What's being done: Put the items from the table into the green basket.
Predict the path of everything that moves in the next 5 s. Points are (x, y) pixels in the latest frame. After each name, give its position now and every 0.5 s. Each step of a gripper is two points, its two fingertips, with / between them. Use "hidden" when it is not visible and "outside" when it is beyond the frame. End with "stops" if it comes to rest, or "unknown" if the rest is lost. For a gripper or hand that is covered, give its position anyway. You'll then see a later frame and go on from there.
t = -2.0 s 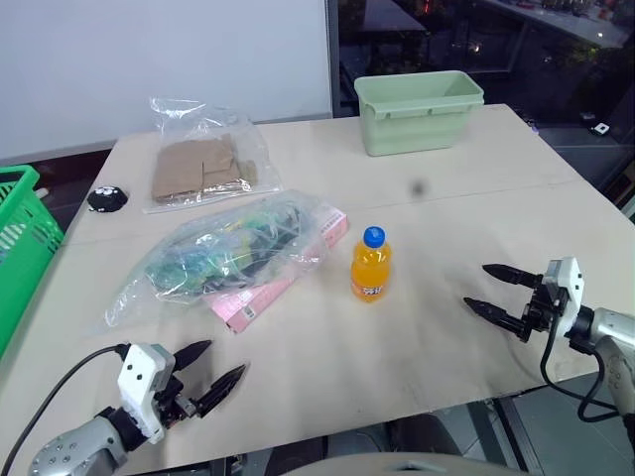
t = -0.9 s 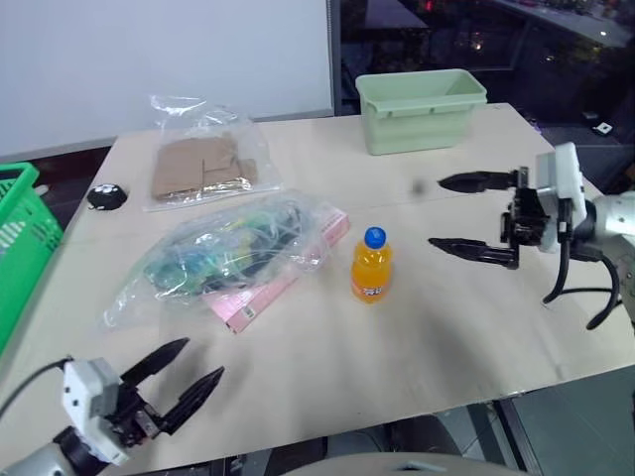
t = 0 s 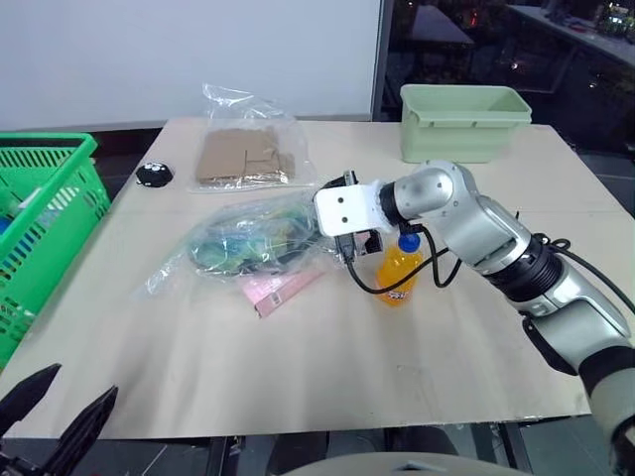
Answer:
clear plastic bag with green items: (252, 241) (254, 240) (303, 134) (410, 132) (518, 130) (566, 179) (566, 231) (566, 283) stops
orange drink bottle with blue cap: (400, 270) (400, 270) (405, 271) (382, 271) (359, 272) (347, 271) (353, 269) (358, 268) (356, 268) stops
long pink box: (309, 259) (309, 259) (315, 258) (289, 267) (264, 277) (252, 280) (259, 277) (267, 274) (264, 275) (260, 277) (258, 278)
left gripper: (62, 365)/(117, 386) (62, 355)/(122, 377) (84, 234)/(151, 260) (162, 203)/(210, 230) (241, 172)/(269, 199) (282, 177)/(301, 207) (297, 216)/(312, 254) (313, 256)/(322, 300) (334, 251)/(348, 292) (349, 245)/(367, 285) (359, 248)/(377, 272)
right gripper: (296, 223)/(310, 256) (287, 226)/(294, 248) (312, 99)/(321, 109) (424, 97)/(435, 109) (536, 95)/(549, 109) (578, 125)/(586, 143) (535, 190)/(534, 218) (491, 255)/(482, 294) (493, 253)/(487, 295) (496, 251)/(491, 297) (497, 250)/(493, 298)

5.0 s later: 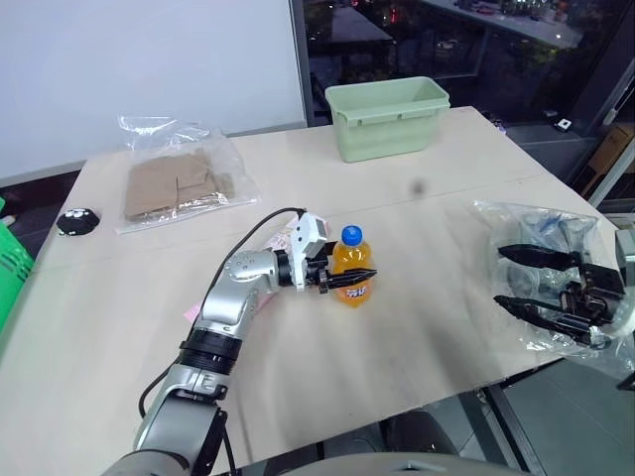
clear plastic bag with green items: (562, 282) (556, 283) (605, 302) (607, 313) (607, 315) (587, 303) (580, 299) (580, 299) (580, 299) (580, 299) (587, 304)
orange drink bottle with blue cap: (352, 268) (165, 99) (2, 193) (3, 204) (15, 305) hidden hidden hidden hidden hidden hidden
long pink box: (258, 278) (251, 283) (303, 261) (313, 259) (314, 260) (288, 267) (283, 270) (283, 271) (269, 251) (237, 203) hidden
left gripper: (359, 248)/(377, 272) (164, 81)/(196, 91) outside outside outside (261, 233)/(279, 260) (292, 249)/(310, 280) (290, 252)/(303, 267) (273, 234)/(283, 241) (236, 183)/(246, 188) outside
right gripper: (497, 250)/(493, 298) (446, 184)/(440, 239) (372, 153)/(359, 198) (361, 153)/(348, 198) (375, 158)/(360, 202) (425, 195)/(405, 233) (443, 238)/(426, 278) (442, 238)/(426, 279) (439, 228)/(423, 270) (429, 212)/(413, 256) (411, 192)/(398, 238)

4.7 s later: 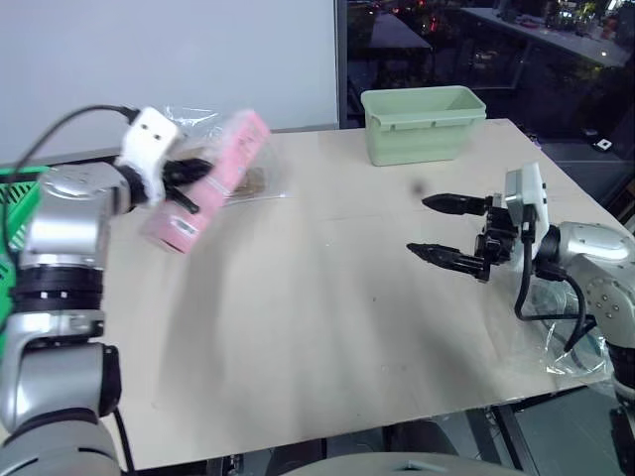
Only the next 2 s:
clear plastic bag with green items: (580, 299) (591, 307) (600, 313) (599, 313) (593, 308)
left gripper: (203, 161)/(213, 166) outside outside outside (45, 147)/(71, 202)
right gripper: (422, 201)/(406, 246) (403, 185)/(392, 233) (388, 174)/(380, 224) (397, 188)/(387, 235) (411, 199)/(399, 242)

